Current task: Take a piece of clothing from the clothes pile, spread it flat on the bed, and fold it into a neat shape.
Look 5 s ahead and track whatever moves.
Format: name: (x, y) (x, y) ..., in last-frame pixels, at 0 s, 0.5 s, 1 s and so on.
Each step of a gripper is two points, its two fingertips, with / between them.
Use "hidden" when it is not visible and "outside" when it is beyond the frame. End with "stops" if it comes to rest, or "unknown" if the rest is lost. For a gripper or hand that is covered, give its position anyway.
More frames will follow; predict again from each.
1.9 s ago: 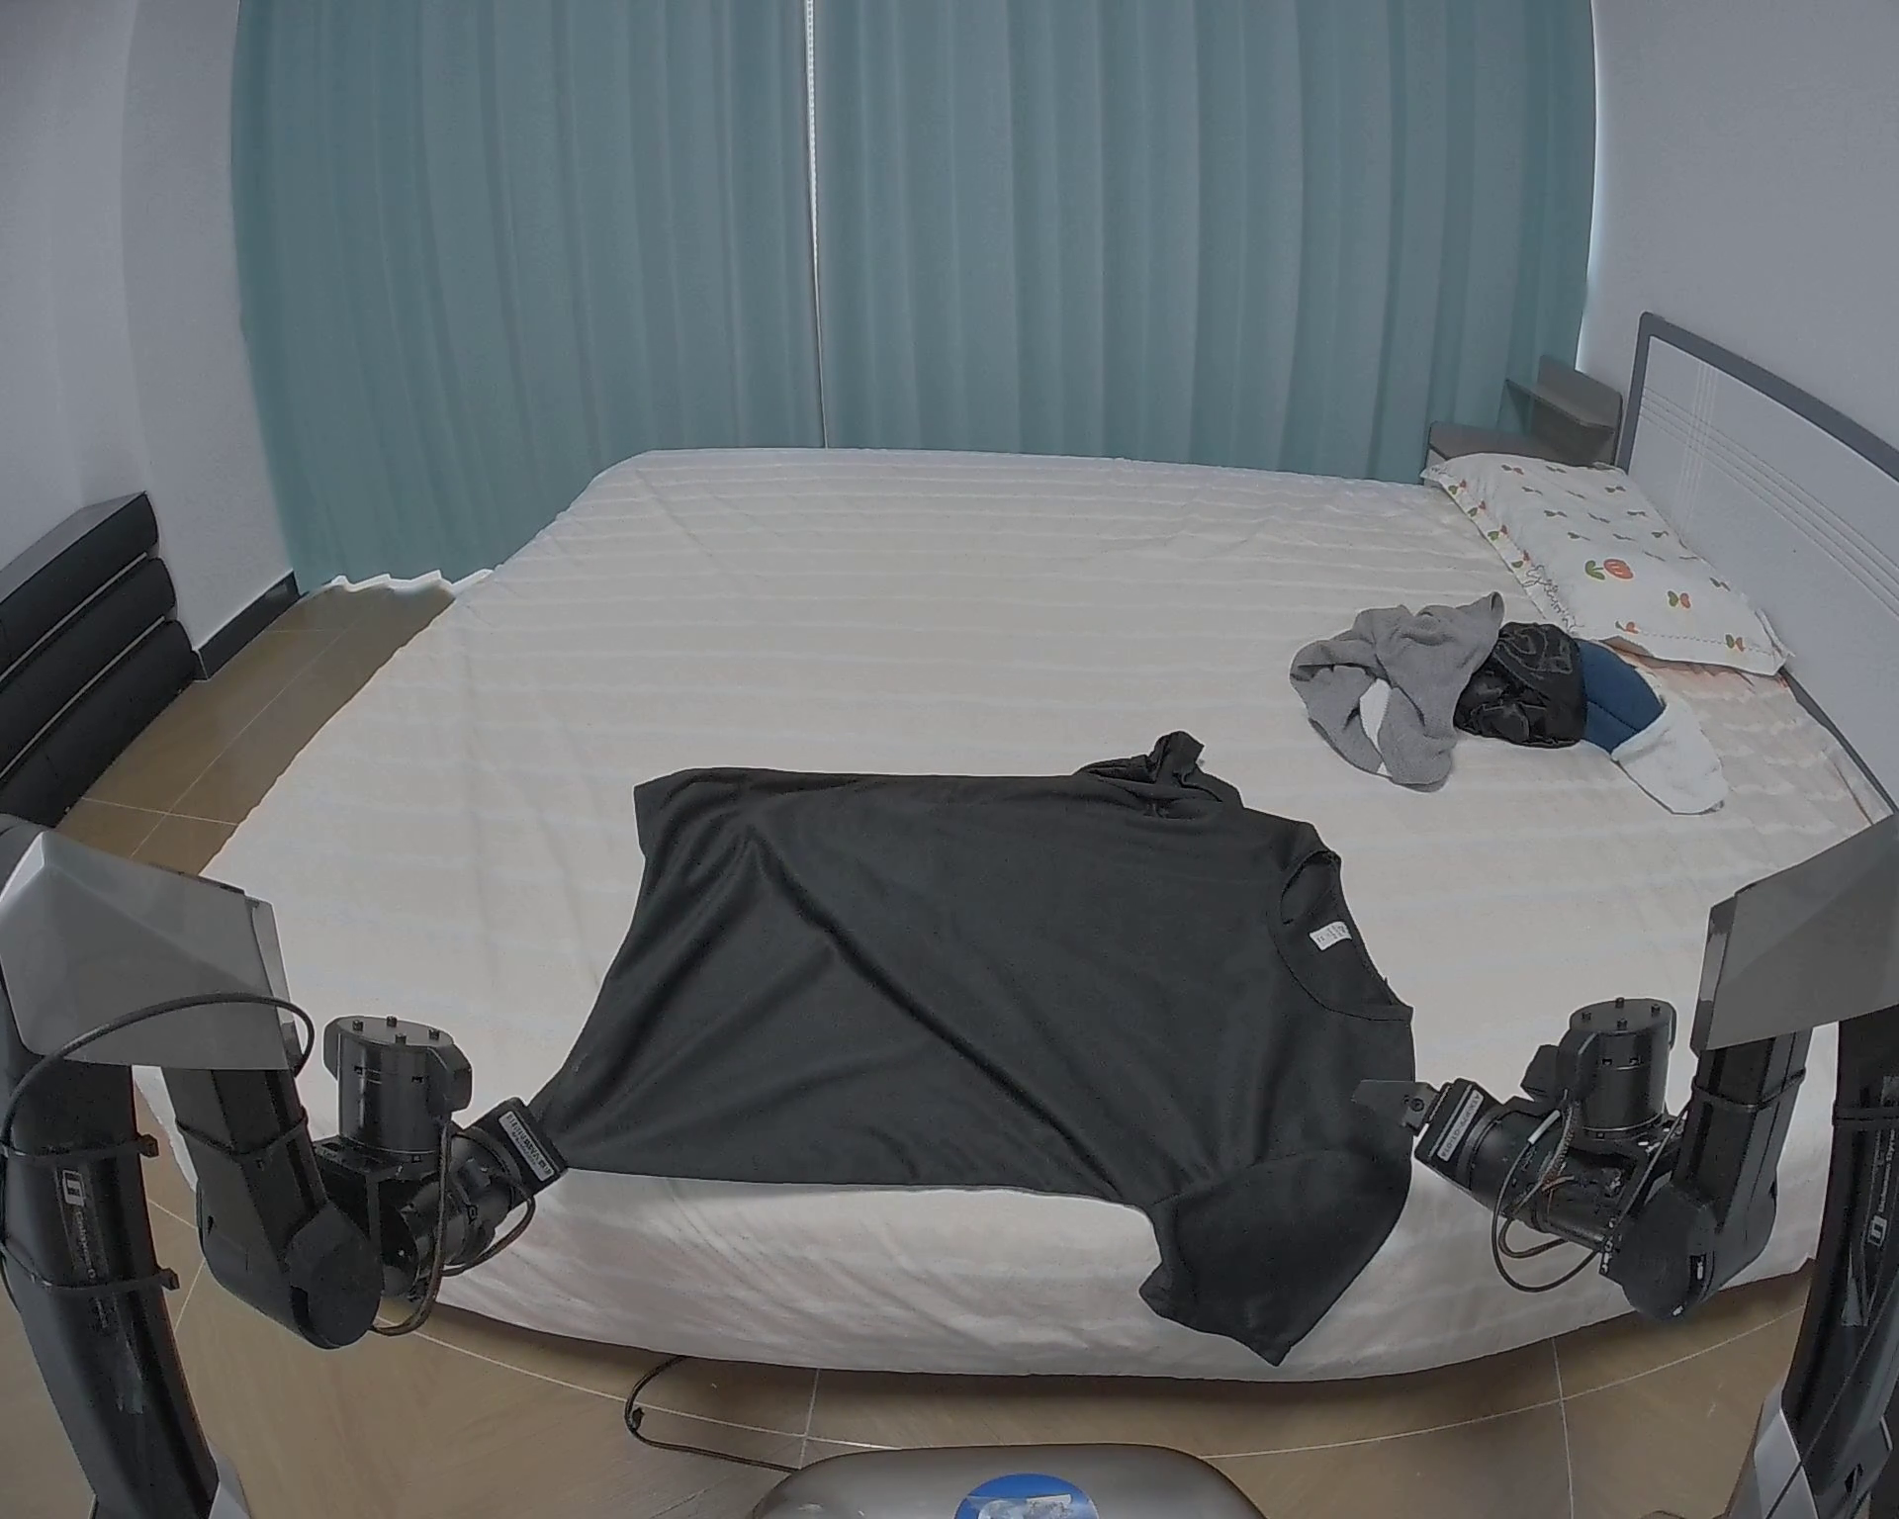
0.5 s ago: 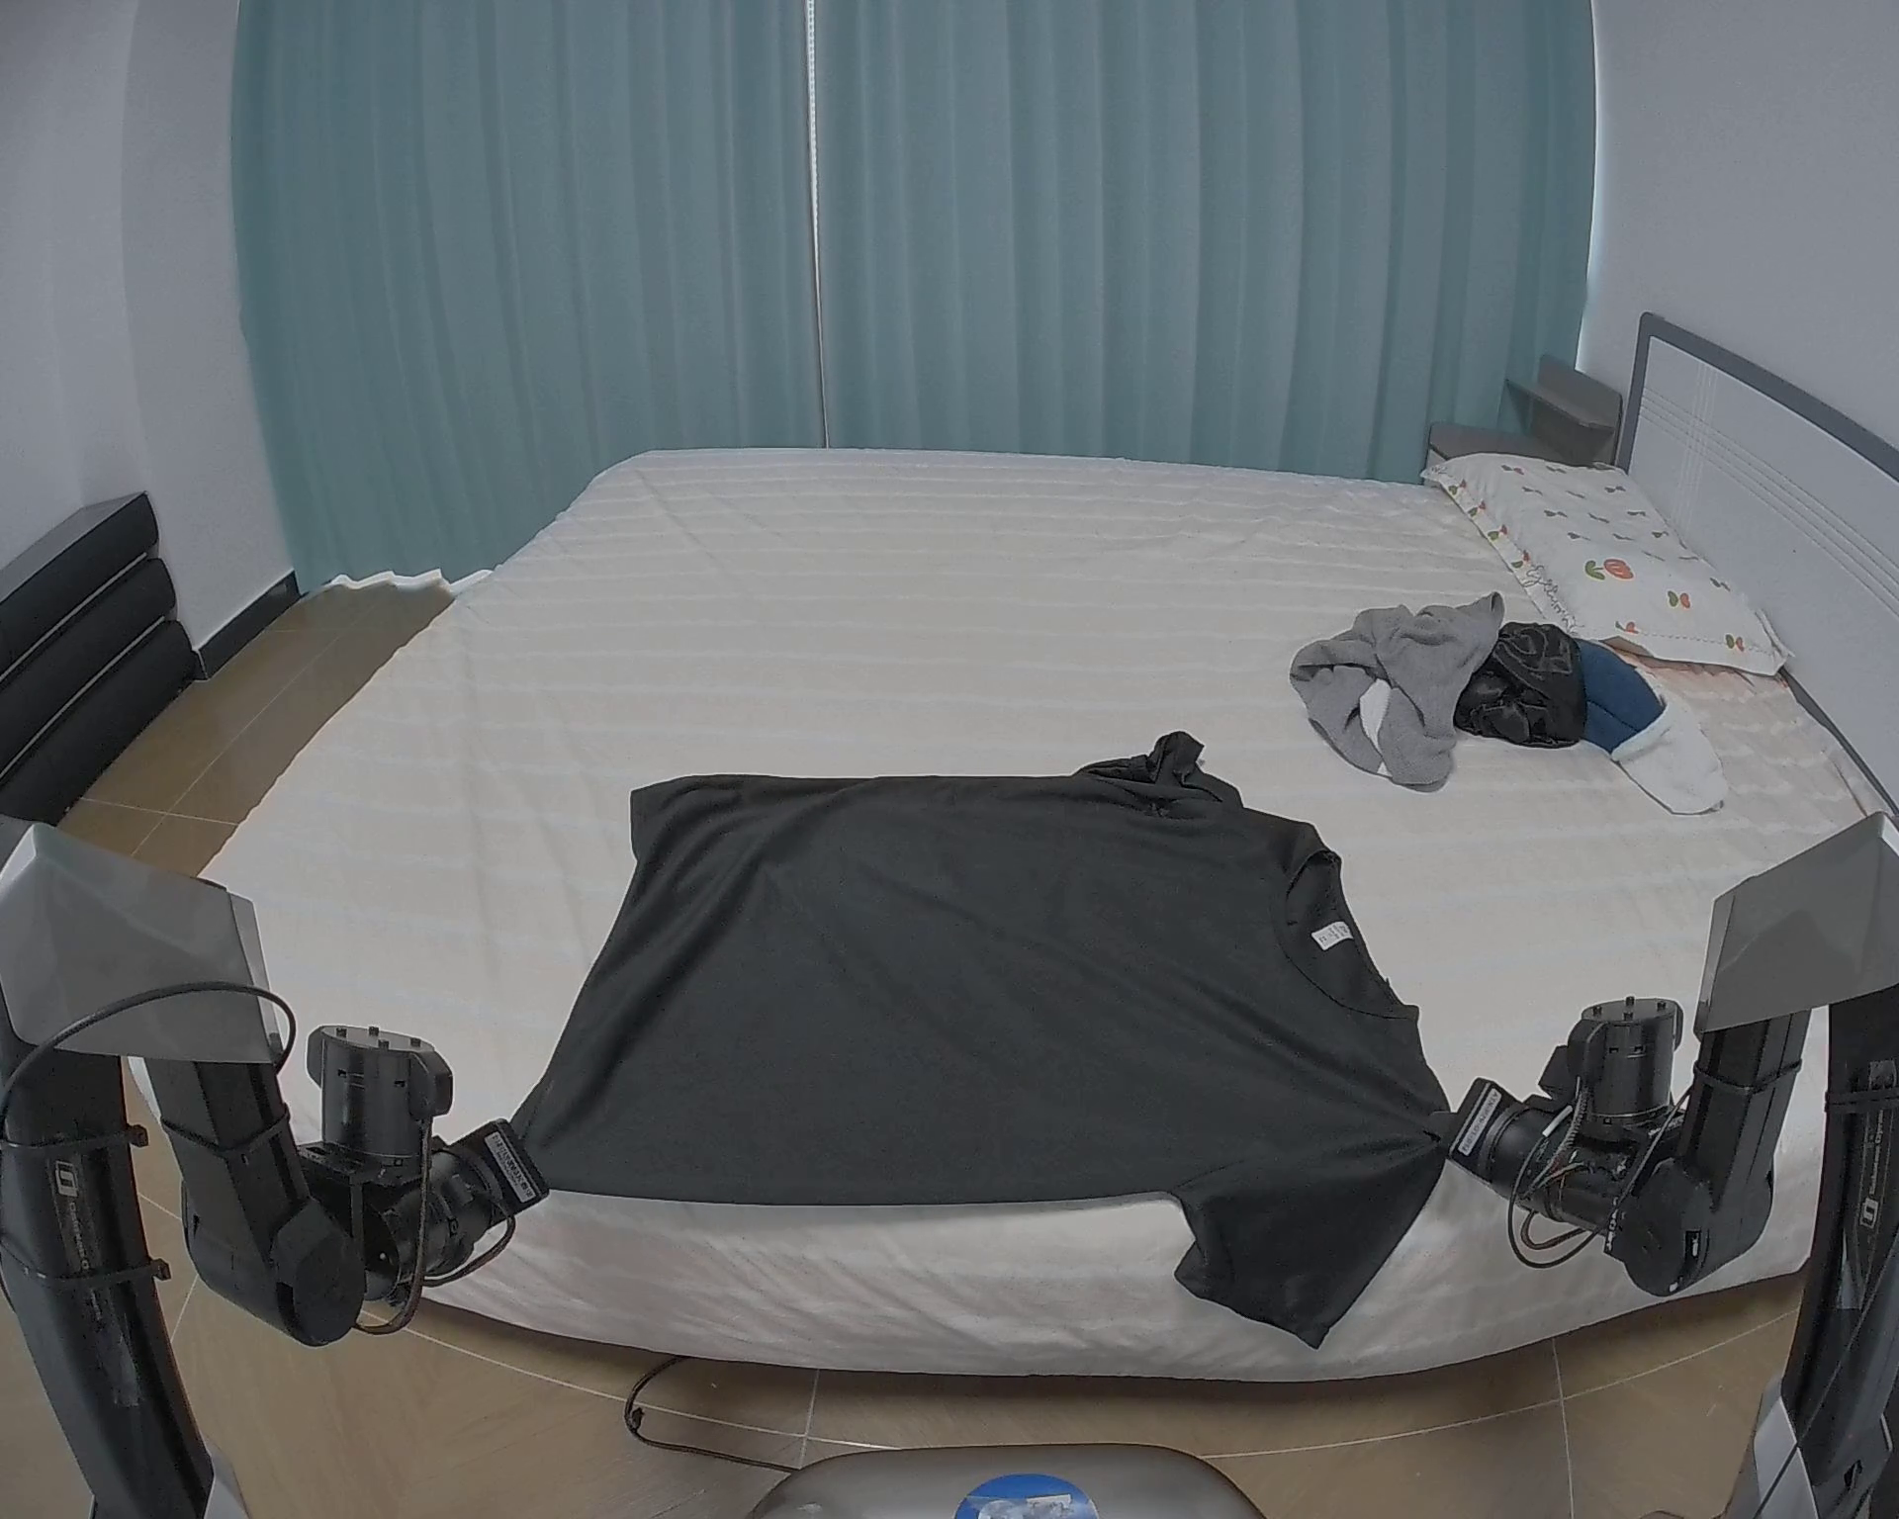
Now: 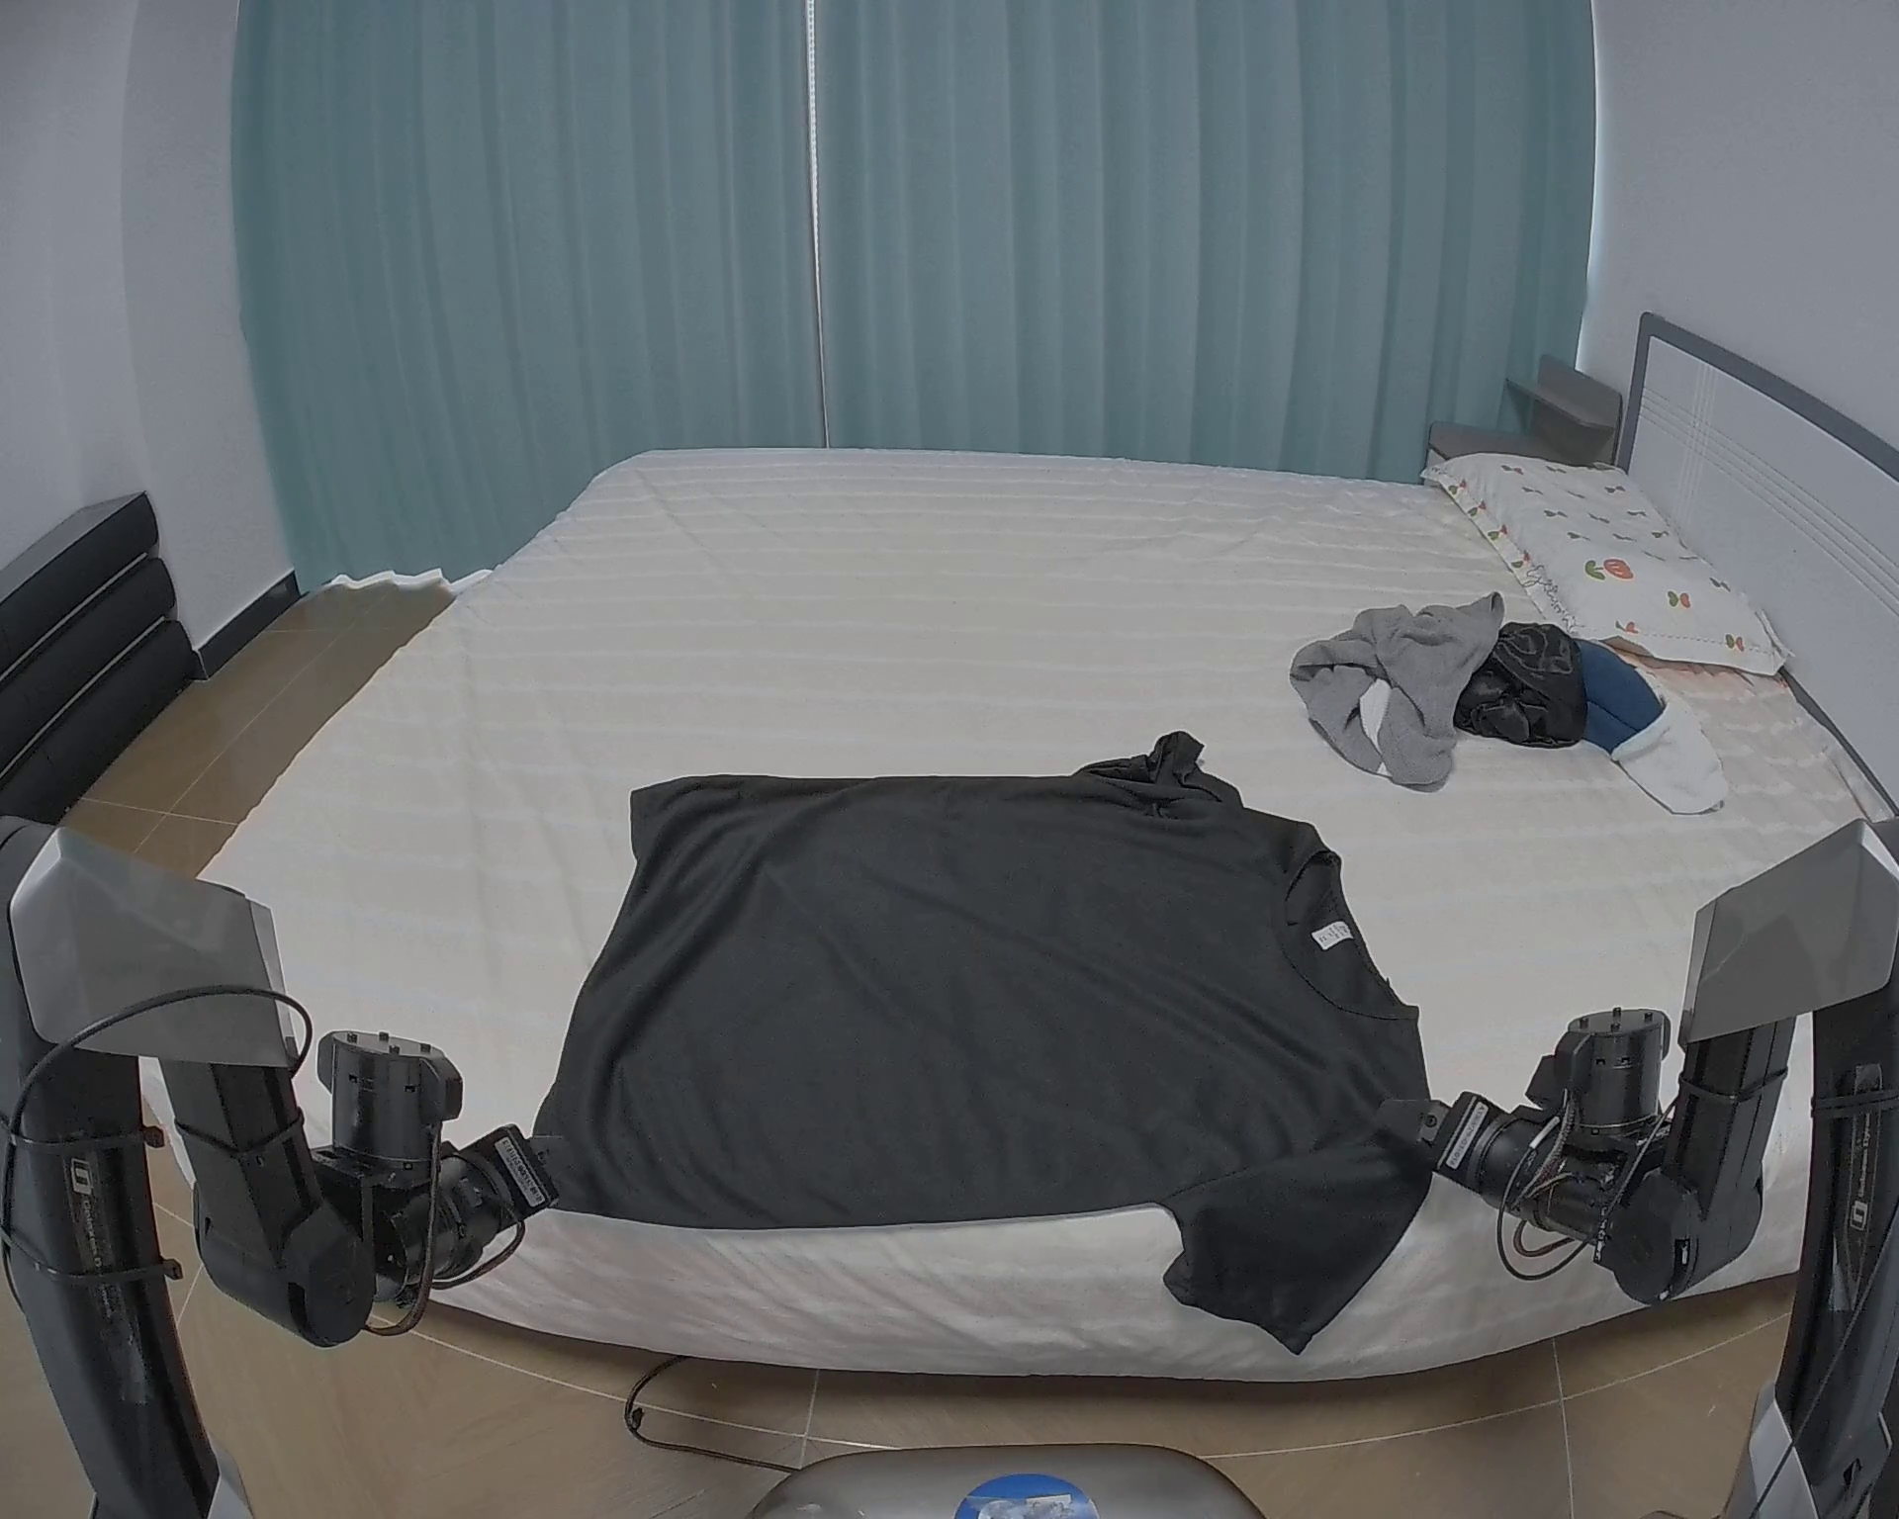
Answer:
black T-shirt: (1009, 1018) (1009, 1018) (1008, 1049) (1006, 1079) (1033, 1094) (1070, 1109) (1077, 1155) stops
robot's left gripper: (478, 1196)/(568, 1146) (456, 1147)/(553, 1079) (451, 1129)/(545, 1055) (454, 1106)/(545, 1030) (463, 1111)/(549, 1031) (469, 1114)/(555, 1036) (491, 1103)/(580, 1025) (572, 991)/(664, 912) (644, 912)/(731, 837) (621, 938)/(700, 866) (654, 937)/(693, 904)
robot's right gripper: (1391, 1090)/(1469, 1139) (1424, 1000)/(1489, 1076) (1409, 992)/(1473, 1068) (1406, 994)/(1470, 1071) (1406, 993)/(1470, 1069) (1406, 993)/(1470, 1069) (1405, 994)/(1470, 1071) (1403, 999)/(1468, 1075) (1389, 1015)/(1456, 1089) stops

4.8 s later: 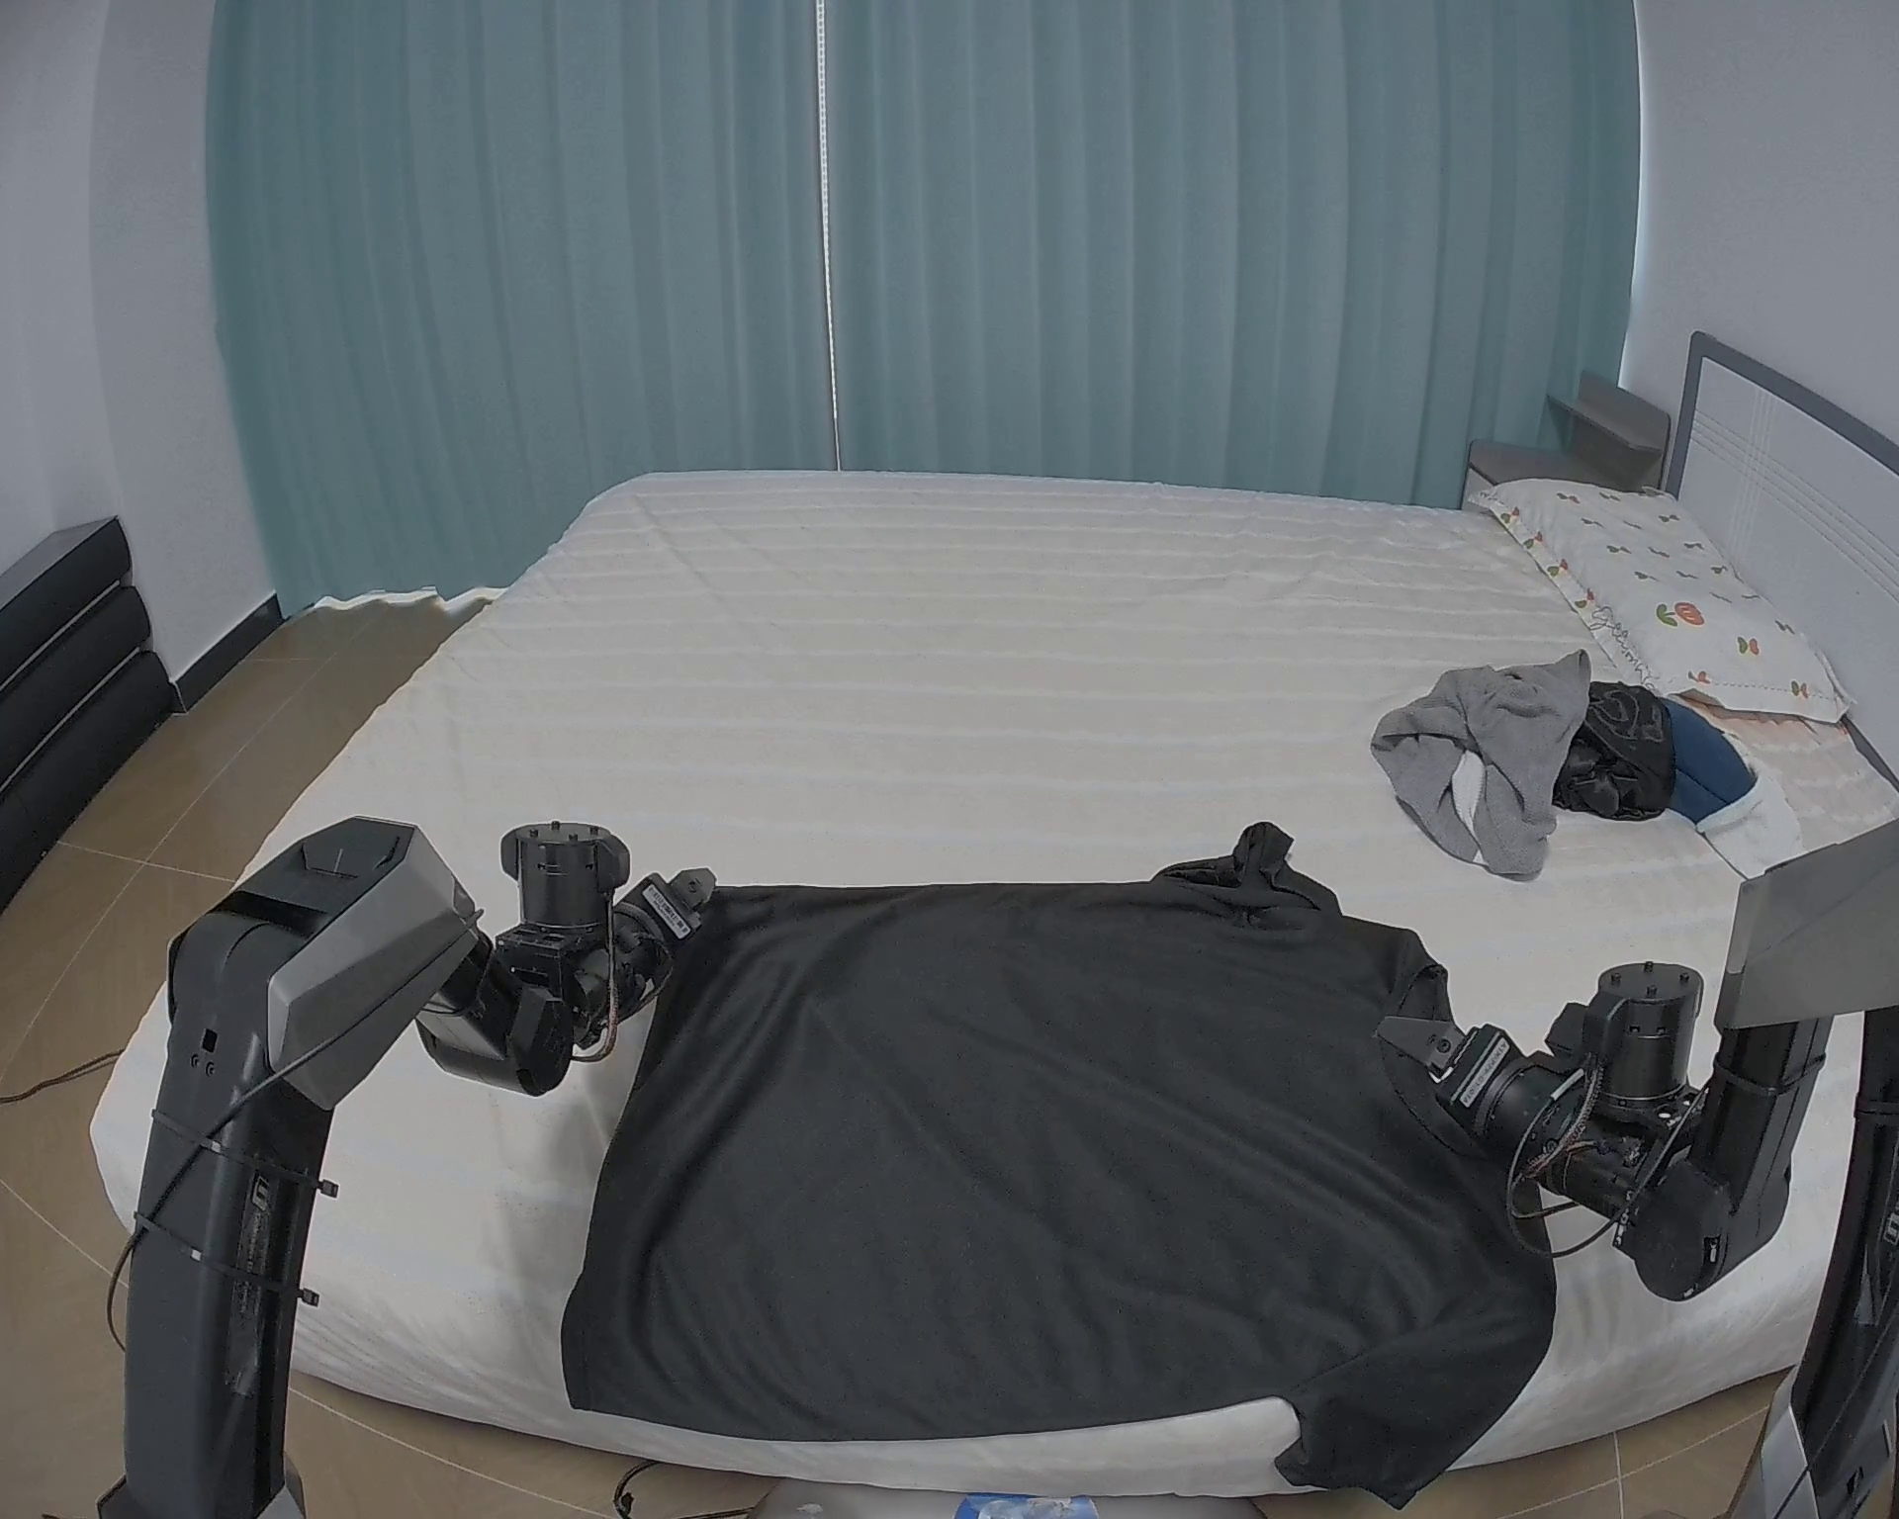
robot's left gripper: (632, 951)/(708, 883) (660, 884)/(664, 880) (643, 848)/(647, 844) (648, 871)/(652, 867) (646, 899)/(650, 895) (643, 916)/(647, 912) (645, 916)/(648, 912) (643, 878)/(648, 874) (647, 838)/(650, 834) (649, 853)/(655, 847) (619, 901)/(689, 830)
robot's right gripper: (1390, 1015)/(1457, 1088) (1391, 1013)/(1458, 1086) (1391, 1004)/(1457, 1077) (1397, 939)/(1464, 1012) (1327, 879)/(1415, 916) (1273, 863)/(1361, 896) (1308, 875)/(1314, 878) (1361, 782)/(1366, 785) (1387, 732)/(1391, 735) (1369, 774)/(1382, 784) (1332, 793)/(1406, 849)

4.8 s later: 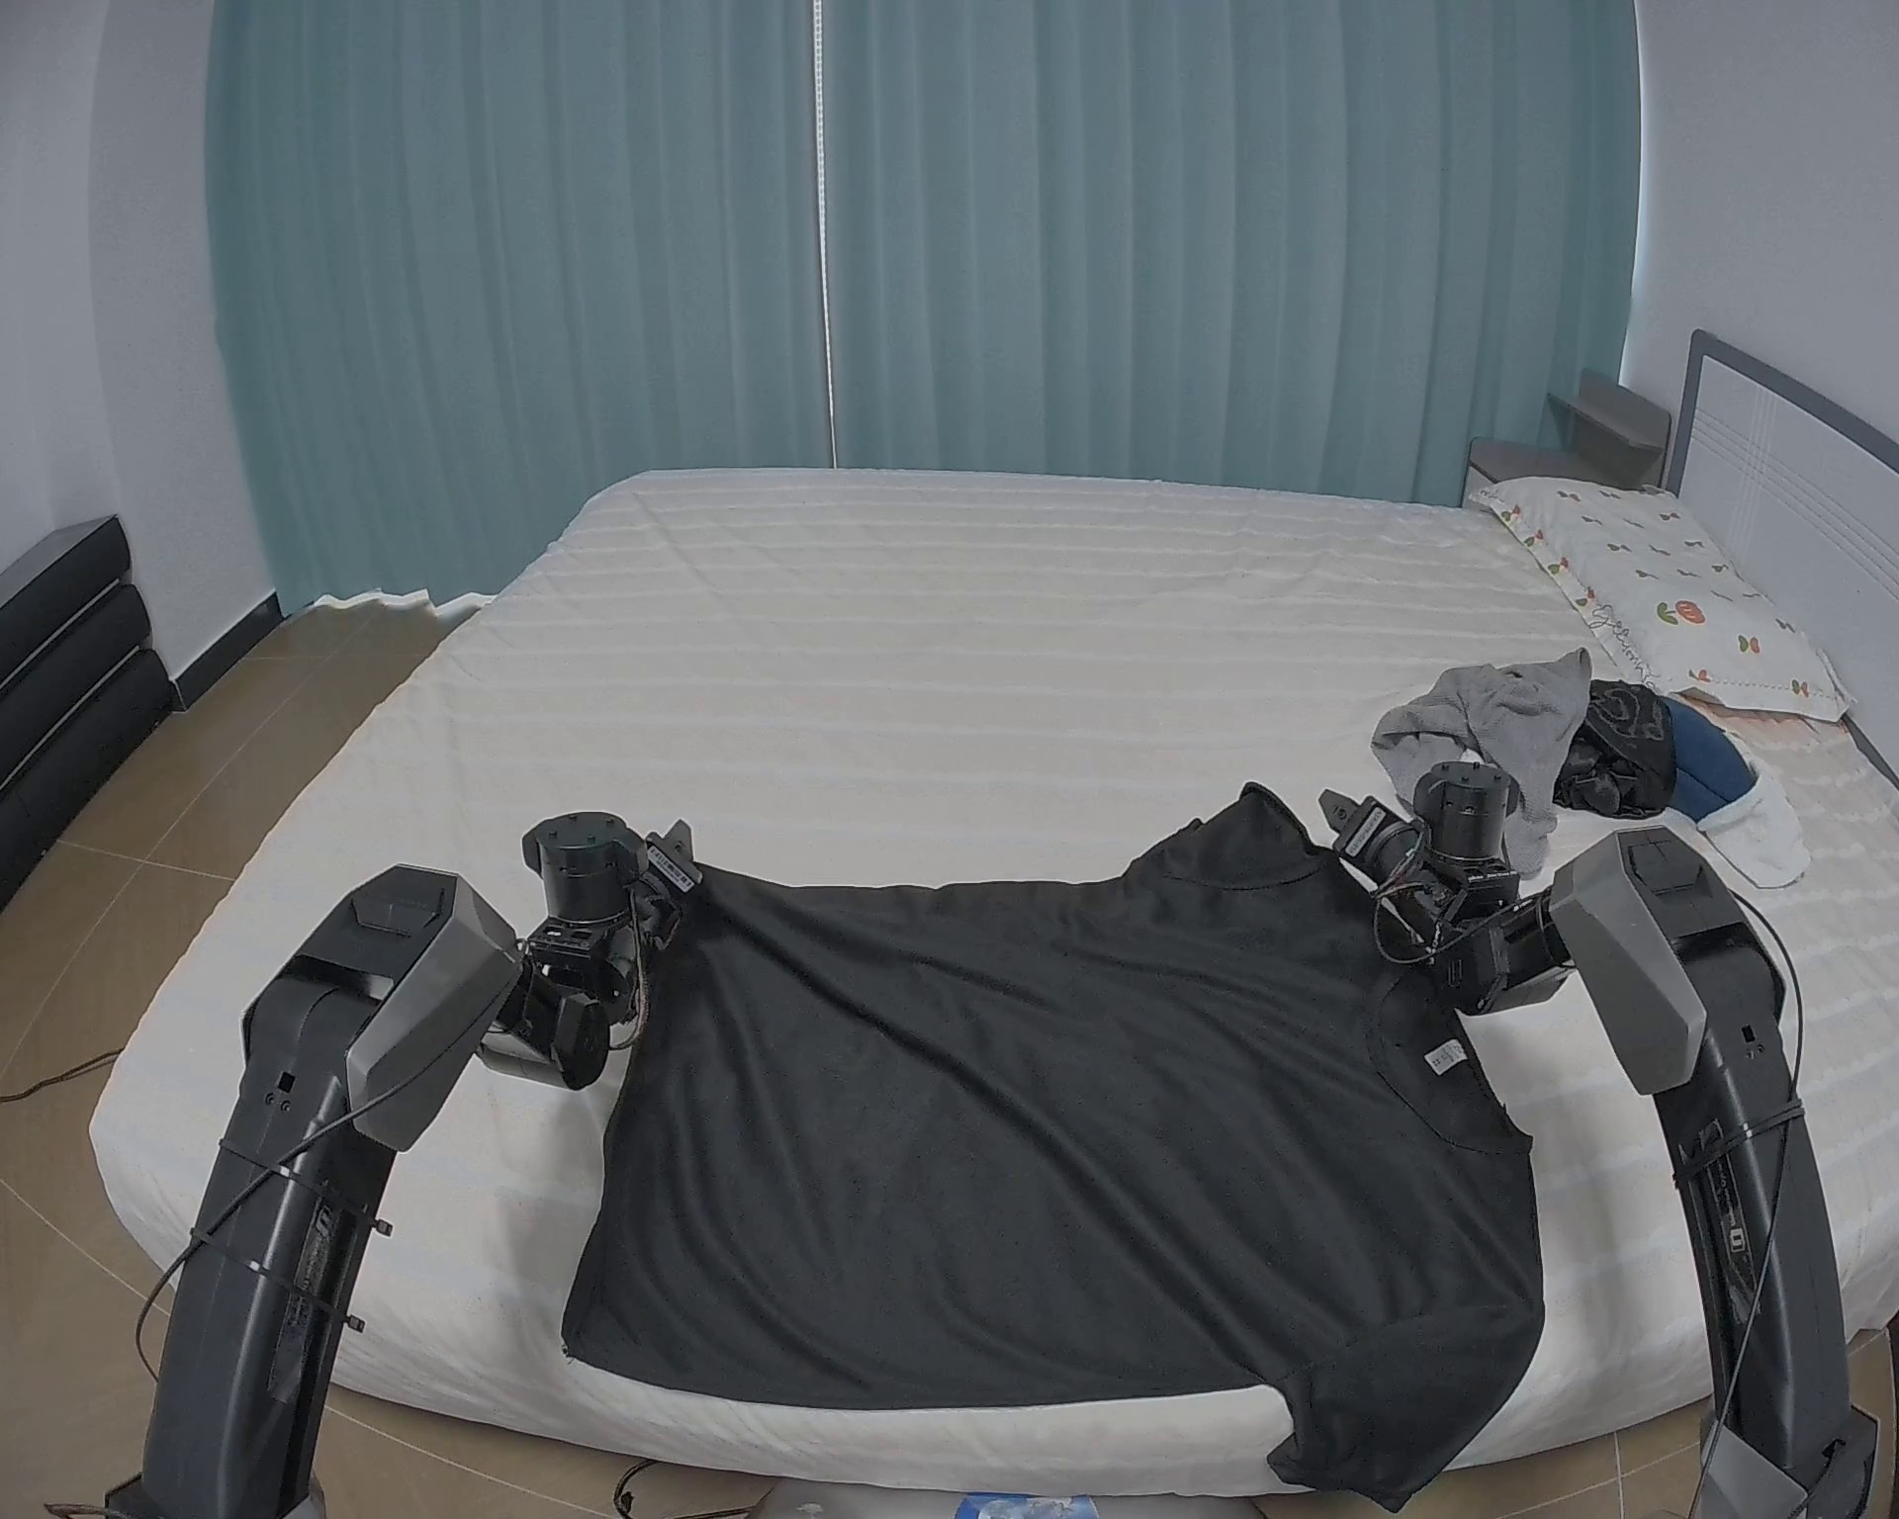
black T-shirt: (1074, 1139) (1074, 1139) (1074, 1139) (1074, 1139) (1074, 1113) (1068, 1096) (1060, 1082) (1053, 1061) (1053, 1031) stops
robot's left gripper: (625, 890)/(687, 828) (613, 909)/(678, 830) (573, 886)/(631, 799) (547, 949)/(600, 844) (577, 1144)/(643, 1033) (602, 1192)/(663, 1083) (591, 1244)/(654, 1137) (580, 1257)/(649, 1158) (574, 1237)/(659, 1157) (564, 1210)/(652, 1136) (592, 1202)/(598, 1197)
robot's right gripper: (1330, 789)/(1402, 843) (1326, 792)/(1401, 849) (1336, 834)/(1414, 891) (1398, 916)/(1479, 986) (1448, 1026)/(1519, 1112) (1472, 1042)/(1530, 1132) (1467, 1058)/(1527, 1145) (1449, 1096)/(1516, 1175) (1451, 1096)/(1517, 1174) (1449, 1099)/(1514, 1177) (1446, 1117)/(1516, 1190)

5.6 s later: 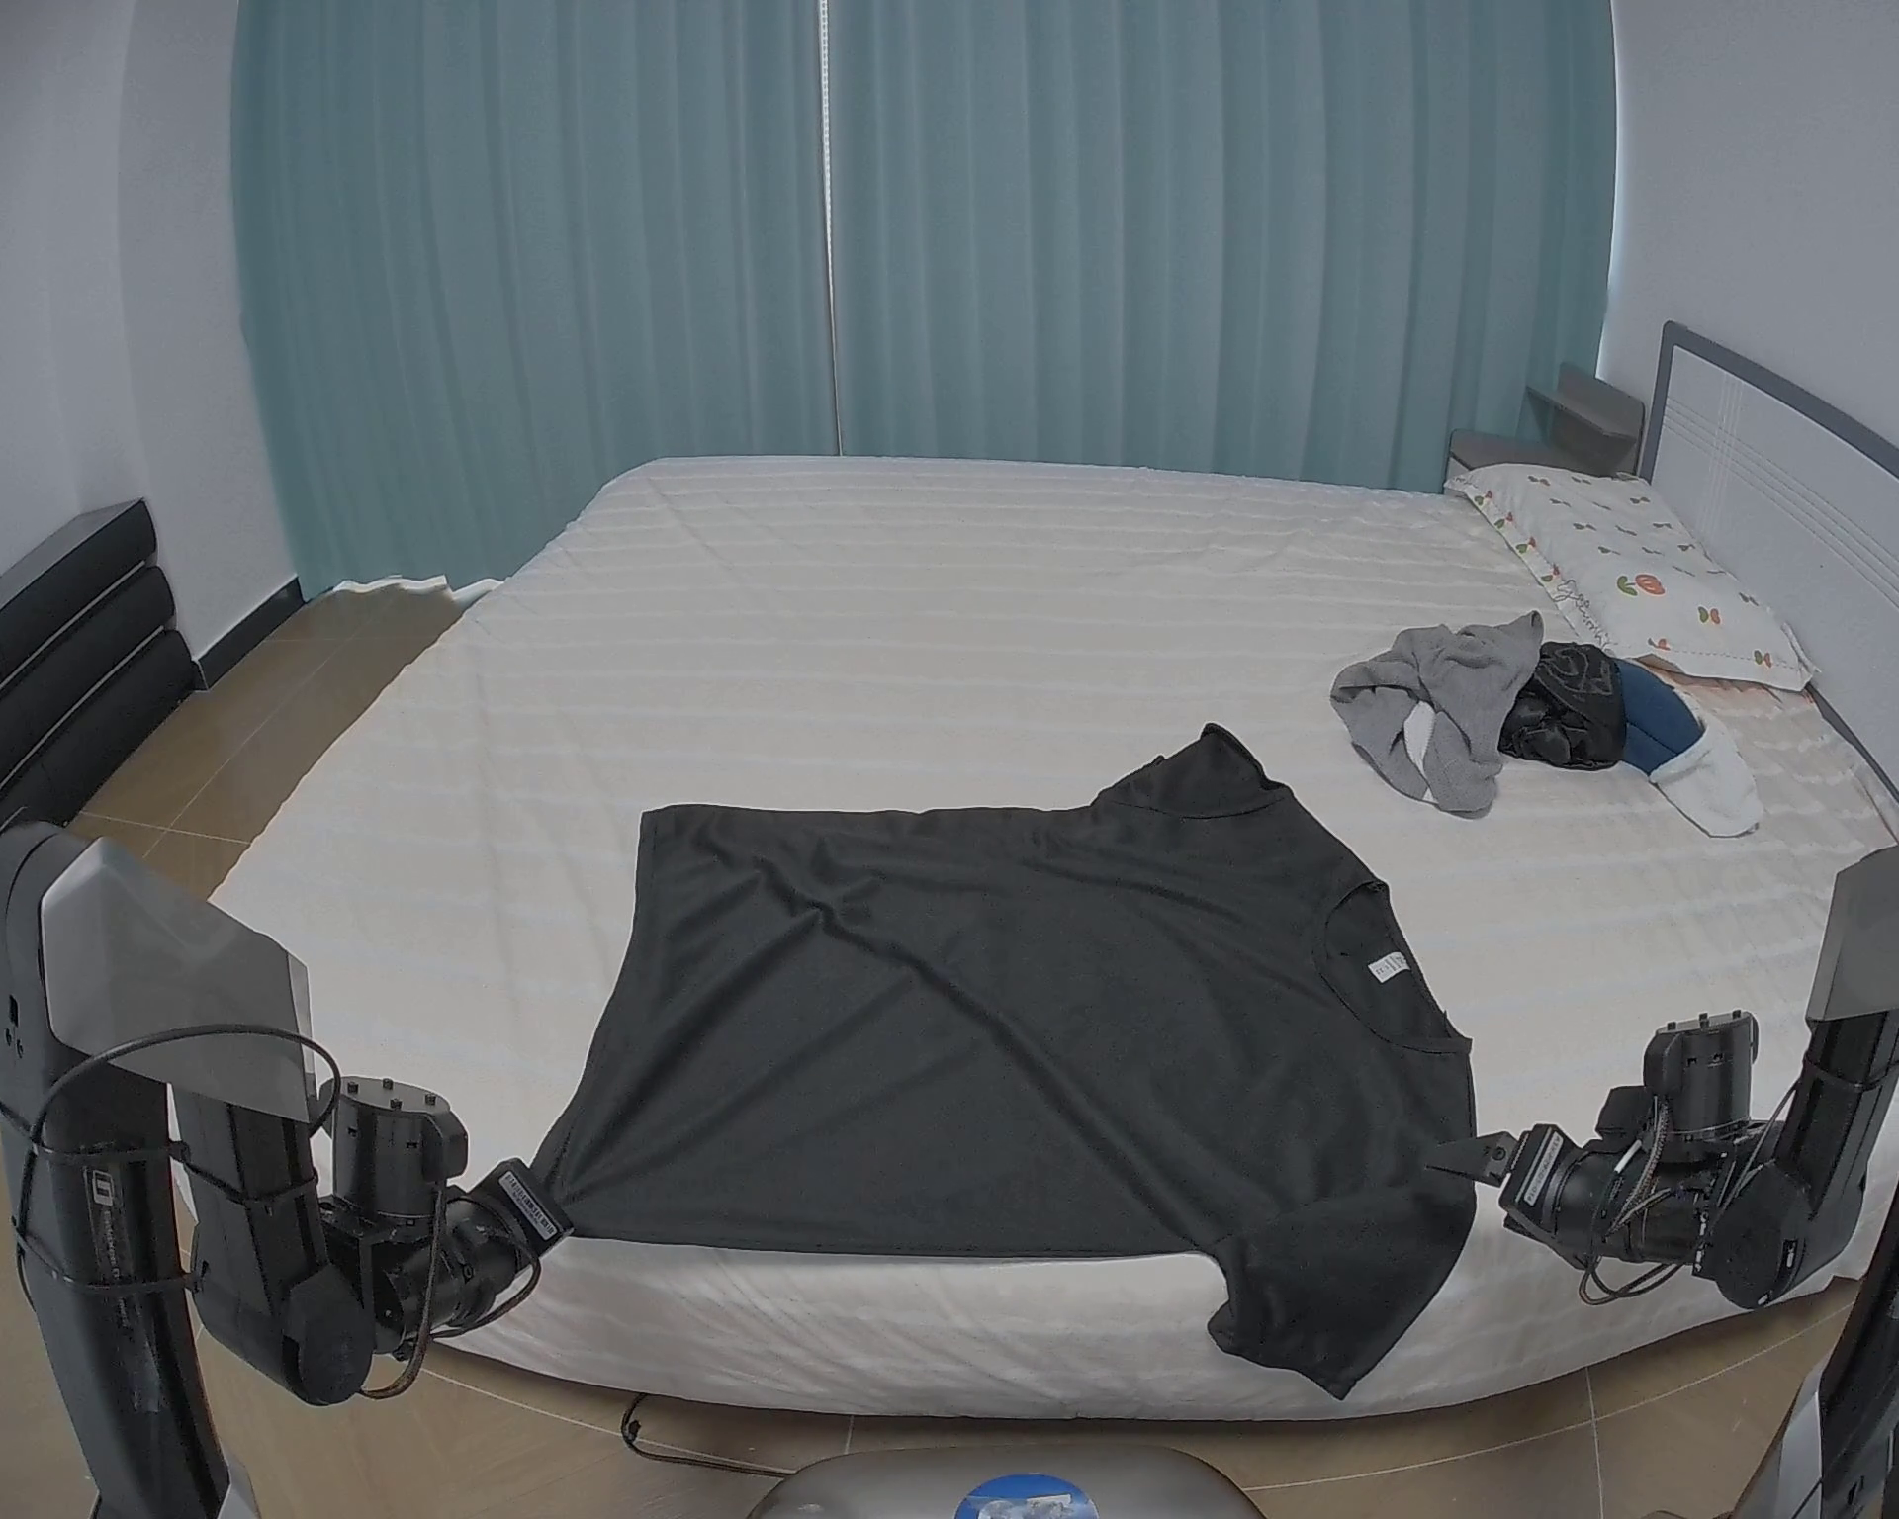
robot's left gripper: (539, 1211)/(545, 1207) (532, 1213)/(538, 1209) (533, 1215)/(539, 1210) (533, 1215)/(539, 1211) (533, 1221)/(538, 1216) (541, 1174)/(546, 1168) (569, 1155)/(573, 1150) (567, 1186)/(571, 1180) (566, 1189)/(571, 1184) (566, 1190)/(571, 1184) (542, 1179)/(547, 1174)
robot's right gripper: (1434, 1144)/(1508, 1205) (1421, 1160)/(1472, 1200) (1481, 1186)/(1485, 1189) (1493, 1164)/(1497, 1167) (1469, 1127)/(1474, 1131) (1469, 1089)/(1473, 1092) (1420, 1056)/(1484, 1110) (1425, 1145)/(1487, 1189) (1386, 1147)/(1450, 1188) (1421, 1175)/(1428, 1178) (1452, 1206)/(1457, 1208)

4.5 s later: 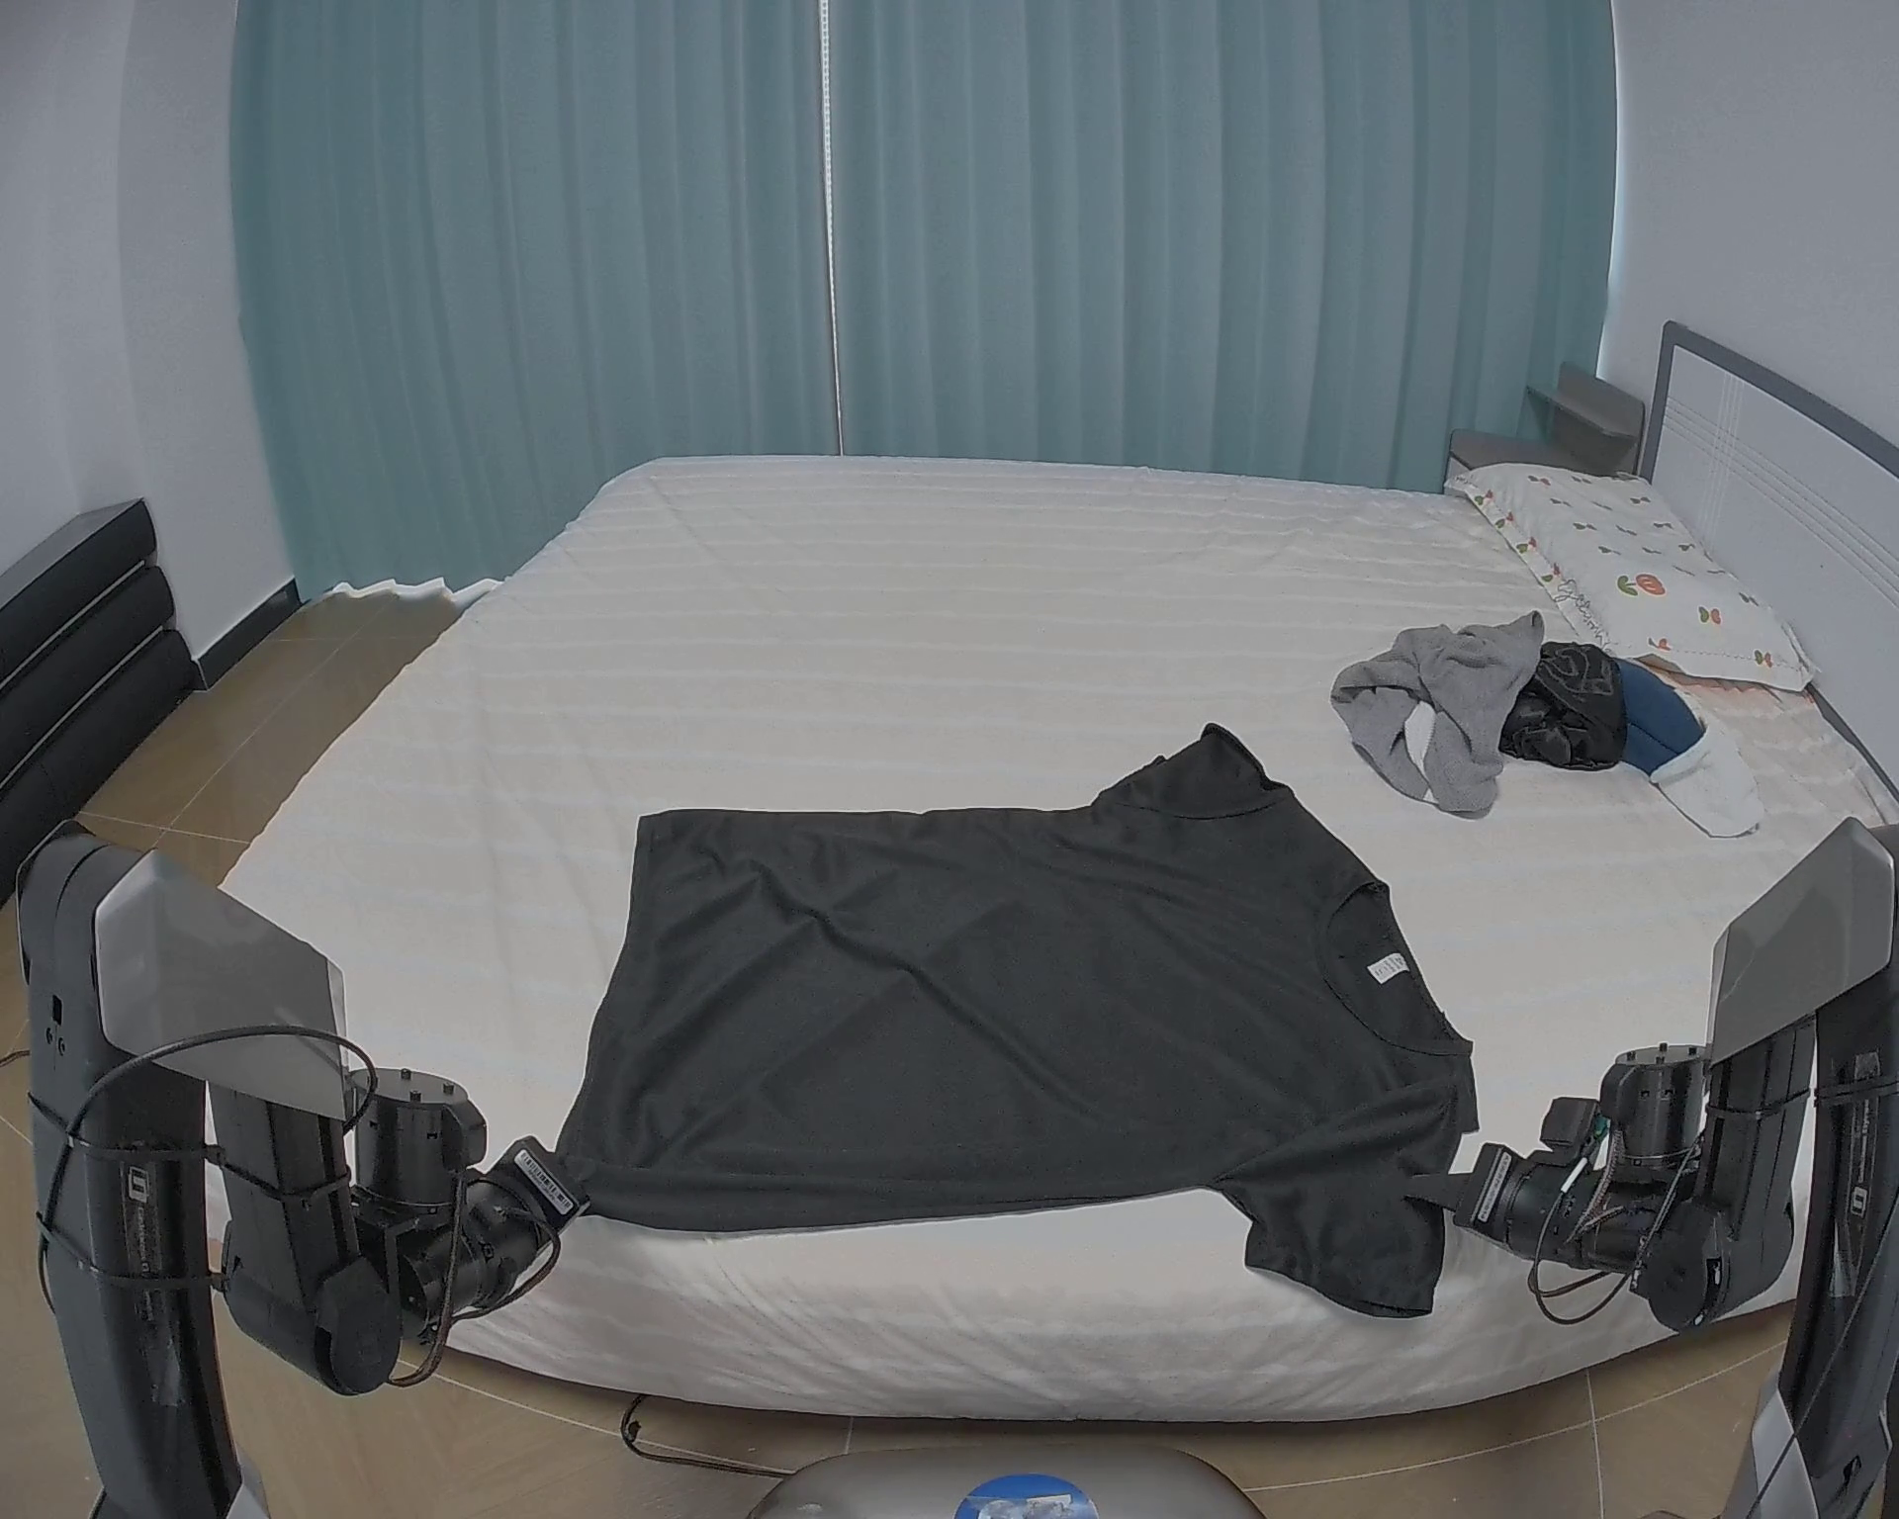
black T-shirt: (1041, 1012) (1036, 1028) (1031, 1044) (1028, 1068) (1027, 1094) (1027, 1118) (1027, 1116) (1027, 1059) (1022, 1040) stops
robot's left gripper: (566, 1190)/(571, 1184) (542, 1179)/(547, 1174) (503, 1197)/(510, 1194) (493, 1224)/(500, 1222) (477, 1286)/(485, 1285) (471, 1310)/(480, 1309) (474, 1272)/(483, 1271) (485, 1134)/(493, 1131) (501, 1075)/(509, 1072) (527, 1063)/(534, 1060) (516, 1064)/(524, 1060)
robot's right gripper: (1421, 1175)/(1428, 1178) (1452, 1206)/(1457, 1208) (1455, 1283)/(1459, 1285) (1473, 1319)/(1478, 1320) (1486, 1337)/(1491, 1337) (1501, 1356)/(1506, 1356) (1516, 1314)/(1521, 1314) (1516, 1148)/(1521, 1149) (1475, 1064)/(1480, 1066) (1457, 1008)/(1461, 1010) (1465, 999)/(1469, 1002)

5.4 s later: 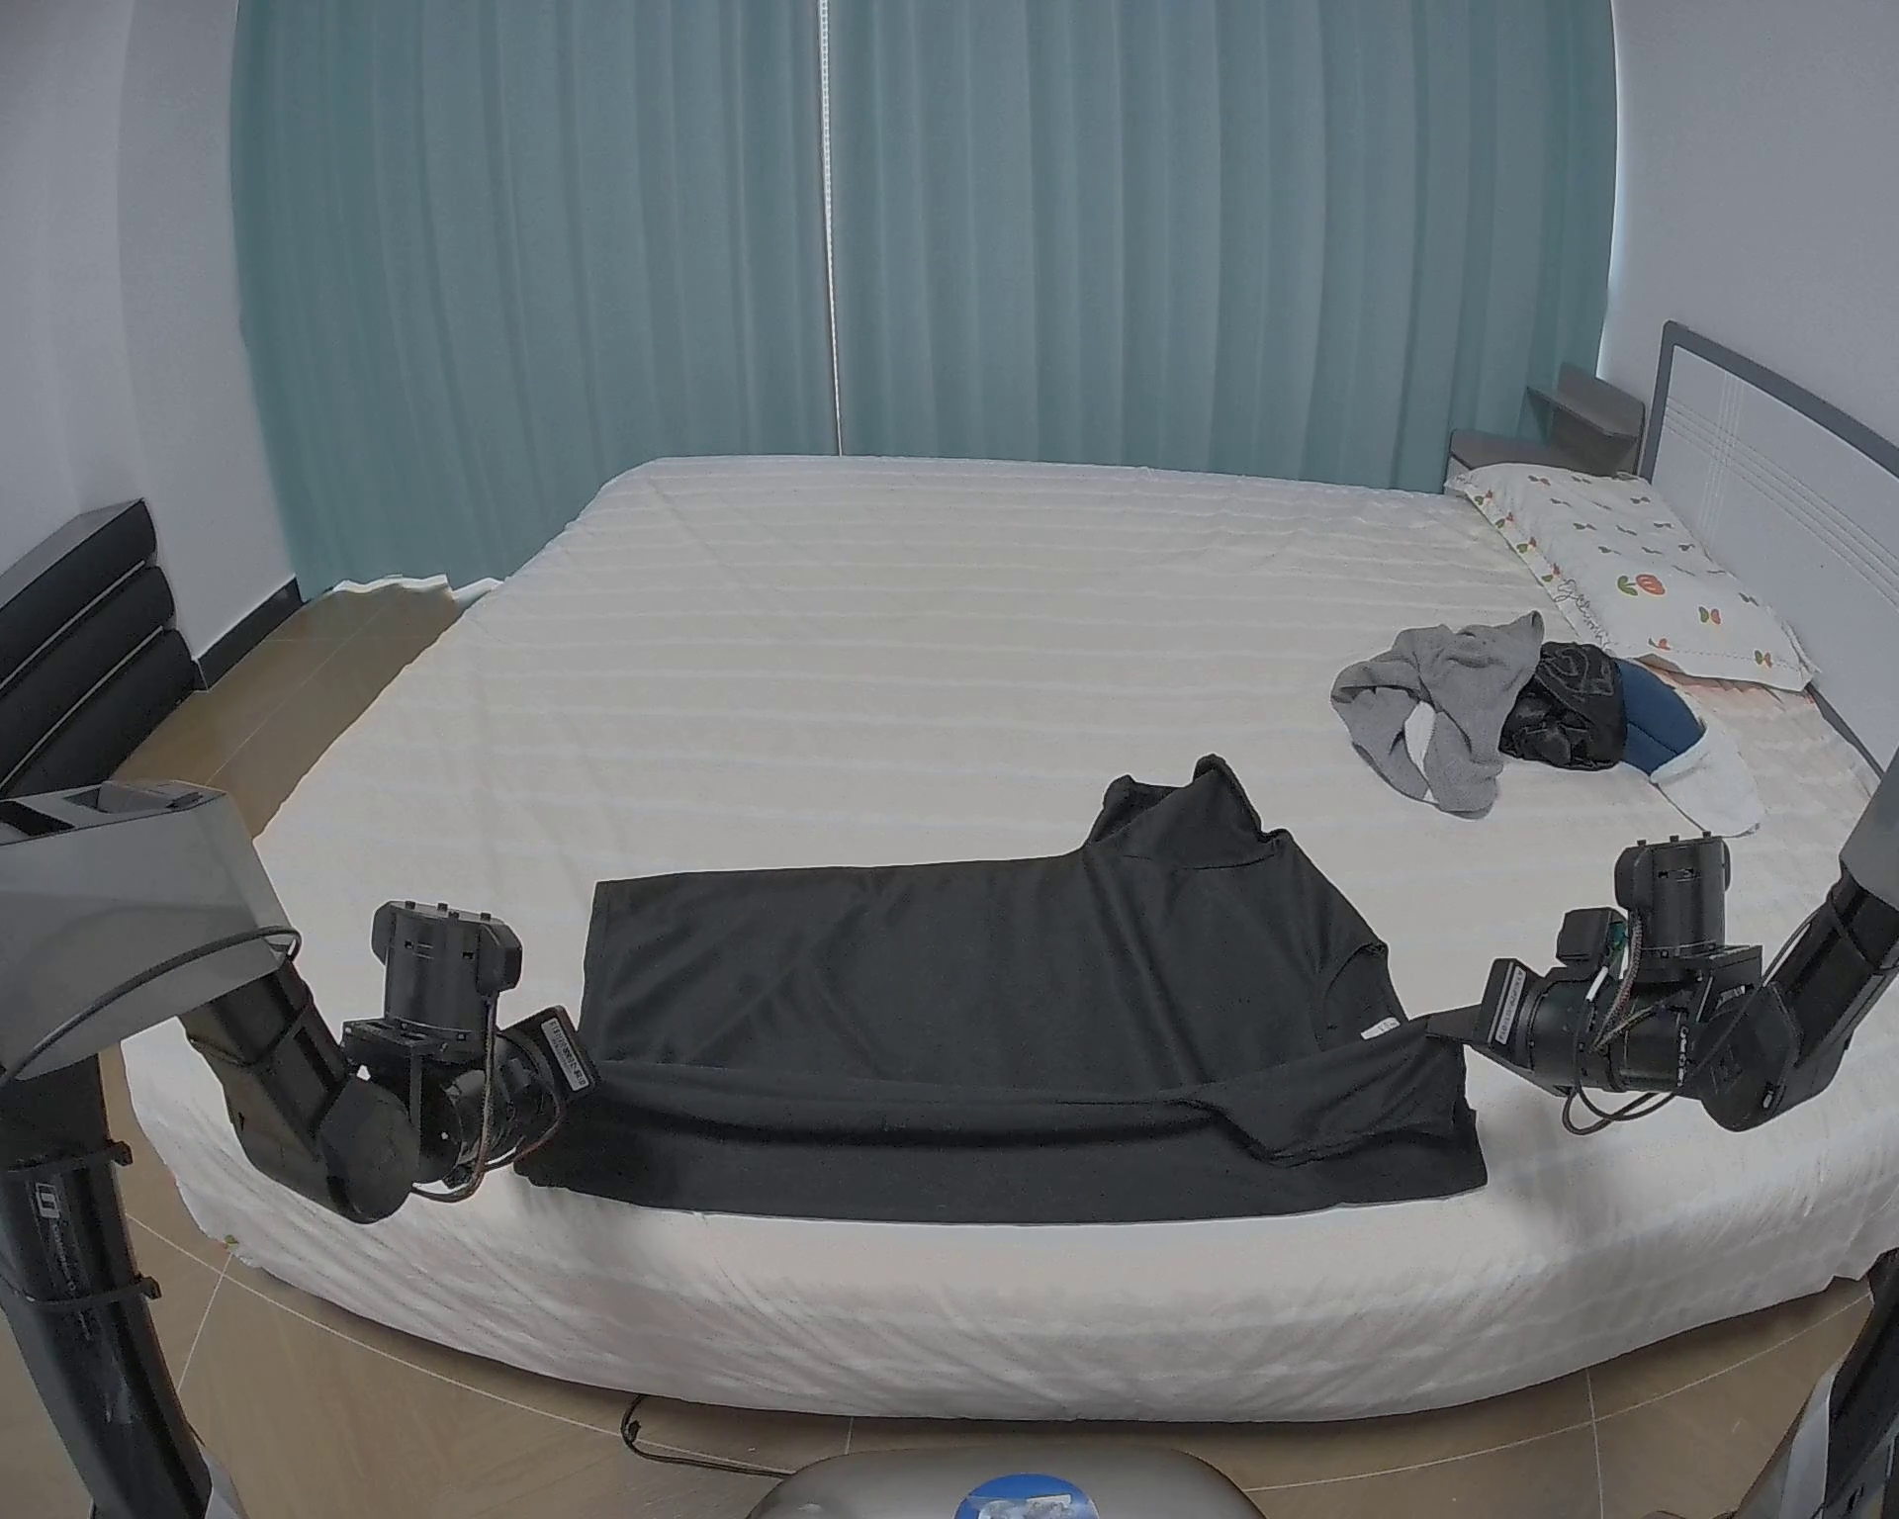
robot's left gripper: (546, 1057)/(553, 1053) (565, 1051)/(574, 1046) (510, 1069)/(610, 1003) (508, 1091)/(576, 987) (543, 1137)/(594, 1019) (544, 1141)/(595, 1023) (544, 1142)/(595, 1024) (544, 1142)/(595, 1024) (544, 1142)/(595, 1025) (544, 1140)/(596, 1022) (528, 1121)/(574, 1000)
robot's right gripper: (1436, 1007)/(1441, 1010) (1409, 1001)/(1414, 1004) (1370, 951)/(1445, 1020) (1349, 991)/(1421, 1083) (1309, 1049)/(1379, 1146) (1310, 1050)/(1362, 1129) (1342, 1082)/(1346, 1088) (1357, 1099)/(1361, 1104) (1359, 1139)/(1383, 1162) (1380, 1047)/(1459, 1135) (1383, 1034)/(1458, 1122)

